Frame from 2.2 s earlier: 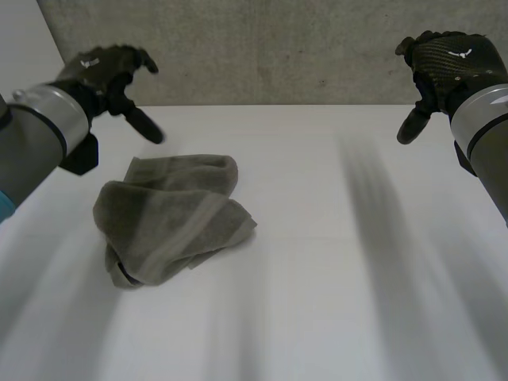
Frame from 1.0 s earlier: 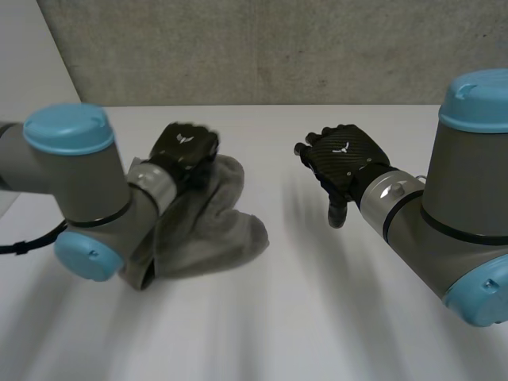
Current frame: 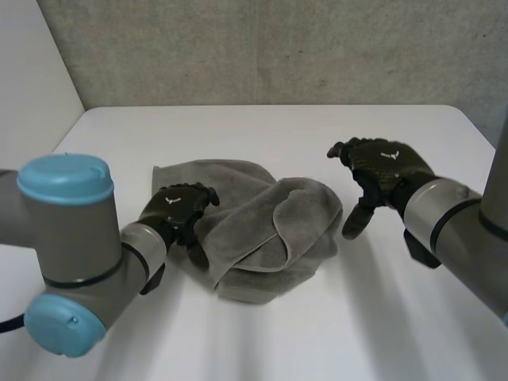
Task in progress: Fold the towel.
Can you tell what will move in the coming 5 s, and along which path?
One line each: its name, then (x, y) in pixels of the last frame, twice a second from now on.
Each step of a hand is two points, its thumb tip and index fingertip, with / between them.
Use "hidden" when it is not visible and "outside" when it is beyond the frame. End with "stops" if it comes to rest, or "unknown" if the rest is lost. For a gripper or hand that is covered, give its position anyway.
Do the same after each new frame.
gray towel: (249, 226) (242, 226) (237, 226) (241, 155) (241, 144) (259, 184) (271, 202) (272, 201) (271, 199) (269, 198) (253, 136)
left robot hand: (203, 265)/(216, 202) (221, 275)/(233, 215) (214, 256)/(222, 235) (172, 97)/(183, 80) (146, 73)/(155, 53) (149, 156)/(156, 137) (152, 181)/(160, 164) (155, 176)/(162, 160) (147, 169)/(153, 152) (141, 165)/(147, 148) (84, 71)/(92, 60)
right robot hand: (348, 234)/(330, 154) (313, 271)/(312, 201) (302, 253)/(301, 225) (334, 121)/(325, 94) (341, 102)/(326, 71) (366, 180)/(331, 132) (367, 242)/(349, 180) (341, 257)/(334, 214) (347, 250)/(339, 227) (355, 250)/(351, 229) (421, 129)/(403, 99)

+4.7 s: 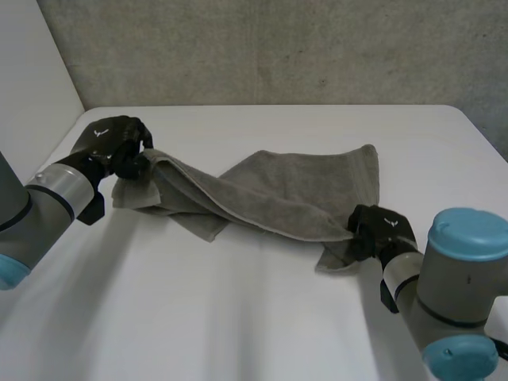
gray towel: (269, 198) (242, 94) (246, 107) (250, 106) (269, 200) (269, 202) (271, 200) (271, 199) (264, 192) (268, 202) (270, 201)
left robot hand: (142, 167)/(148, 149) (44, 8)/(54, 0) (86, 25)/(97, 10) (124, 113)/(130, 95) (144, 217)/(157, 195) (148, 243)/(168, 204) (135, 229)/(146, 203) (118, 217)/(125, 200) (116, 209)/(129, 176) (150, 261)/(167, 219) (143, 247)/(153, 218)
right robot hand: (353, 252)/(350, 230) (467, 46)/(438, 11) (406, 28)/(396, 8) (371, 151)/(351, 125) (369, 242)/(337, 210) (369, 245)/(337, 211) (370, 248)/(339, 215) (372, 252)/(343, 217) (403, 237)/(374, 198) (396, 259)/(366, 219) (395, 262)/(365, 223)

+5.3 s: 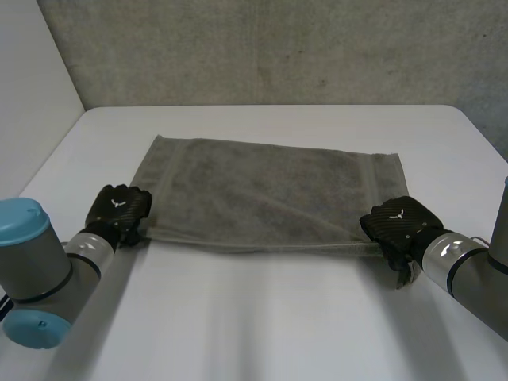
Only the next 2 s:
gray towel: (271, 201) (270, 196) (263, 205) (258, 218) (257, 224)
left robot hand: (138, 239)/(145, 217) (122, 226)/(130, 204) (82, 199)/(92, 176) (86, 184)/(95, 164) (113, 183)/(121, 167)
right robot hand: (395, 264)/(364, 225) (398, 256)/(368, 216) (416, 238)/(383, 193) (410, 217)/(378, 180) (395, 205)/(366, 178)

